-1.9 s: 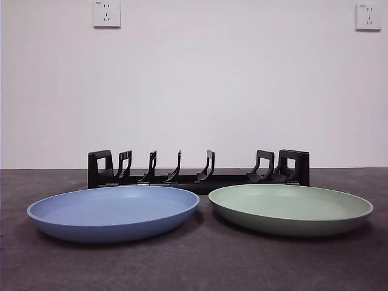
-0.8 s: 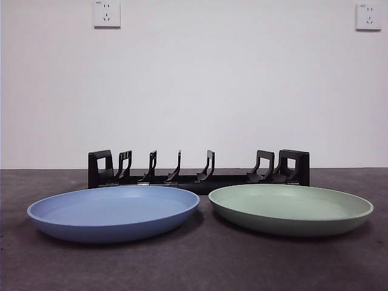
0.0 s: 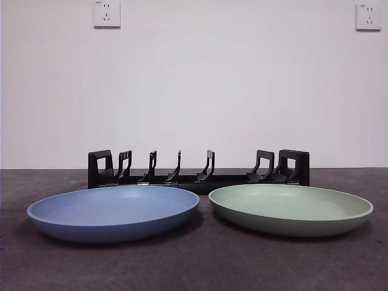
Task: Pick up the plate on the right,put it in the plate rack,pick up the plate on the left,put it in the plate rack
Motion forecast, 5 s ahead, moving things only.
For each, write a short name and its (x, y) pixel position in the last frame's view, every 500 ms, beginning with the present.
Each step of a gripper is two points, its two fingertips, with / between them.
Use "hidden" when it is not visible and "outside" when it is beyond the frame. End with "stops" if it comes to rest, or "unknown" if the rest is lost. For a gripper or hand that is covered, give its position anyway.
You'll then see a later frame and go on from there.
green plate: (291, 210) (291, 210) (291, 210) (291, 210) (291, 210) (284, 209) (285, 183) (252, 91) (228, 53) (223, 50) (222, 50)
left gripper: outside outside outside (72, 17)/(72, 15) (80, 32)/(81, 28) (82, 33)/(82, 29) (96, 28)/(98, 12) (138, 50)/(147, 11) (155, 75)/(174, 33) (163, 71)/(174, 49) (170, 69)/(173, 58)
right gripper: outside outside (353, 77)/(387, 91) (336, 174)/(382, 189) (332, 203)/(372, 217) (341, 207)/(348, 209) (341, 171)/(347, 173) (311, 86)/(317, 89) (290, 54)/(296, 58) (286, 52)/(292, 56) (286, 51)/(293, 56)

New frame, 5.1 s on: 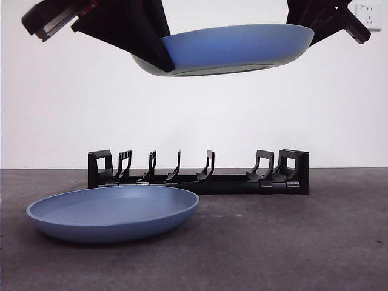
green plate: (222, 50) (211, 53) (193, 49) (157, 50) (151, 97) (145, 133) (144, 138) stops
left gripper: (171, 70)/(173, 59) (170, 71)/(172, 60) (184, 48)/(181, 41) (164, 32)/(160, 29) (162, 80)/(157, 77) (159, 119)/(154, 115) (151, 119)/(153, 114) (133, 92)/(153, 89) outside outside outside
right gripper: (286, 51)/(293, 56) (274, 44)/(282, 62) outside outside outside outside outside outside (219, 62)/(246, 81) (177, 171)/(205, 177) (174, 188)/(202, 192)

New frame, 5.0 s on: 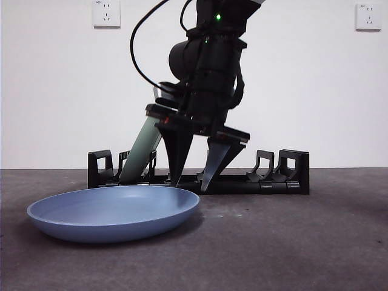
blue plate: (113, 214) (115, 214) (143, 165) (174, 75) (156, 45) (168, 46) (205, 35) (217, 55) (215, 95) (205, 124) (203, 139)
left gripper: outside outside outside (103, 70)/(130, 50) (108, 70)/(126, 43) (119, 59)/(124, 46) (186, 22)/(184, 15) (228, 34)/(223, 30) (234, 77)/(229, 74) (226, 110)/(222, 107) (223, 128)/(220, 124)
right gripper: (174, 187)/(202, 192) (185, 210)/(197, 213) (210, 145)/(216, 147) (243, 64)/(249, 67) (232, 45)/(238, 49) (244, 47)/(252, 51) outside outside outside outside outside

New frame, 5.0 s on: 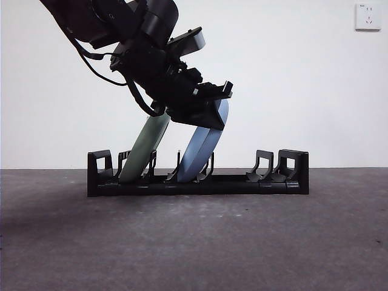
left gripper: (222, 129)/(219, 125) (211, 131)/(230, 130) (185, 44)/(207, 32) outside outside outside outside outside outside outside outside

